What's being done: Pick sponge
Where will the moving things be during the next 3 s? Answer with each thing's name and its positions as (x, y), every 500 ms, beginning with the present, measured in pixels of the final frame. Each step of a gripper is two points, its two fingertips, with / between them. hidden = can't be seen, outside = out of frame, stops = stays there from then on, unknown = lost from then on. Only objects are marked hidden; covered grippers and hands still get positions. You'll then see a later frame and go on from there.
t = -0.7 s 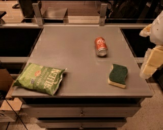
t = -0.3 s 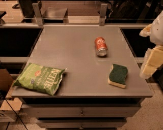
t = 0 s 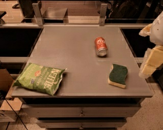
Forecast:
green and yellow sponge: (118, 76) (118, 76) (118, 76) (118, 76) (118, 76) (119, 72) (121, 68)
robot gripper: (142, 76)/(139, 34) (133, 78)/(131, 38) (123, 82)/(123, 45) (116, 86)/(117, 54) (113, 87)/(113, 64) (114, 81)/(114, 61) (116, 76)/(115, 57)

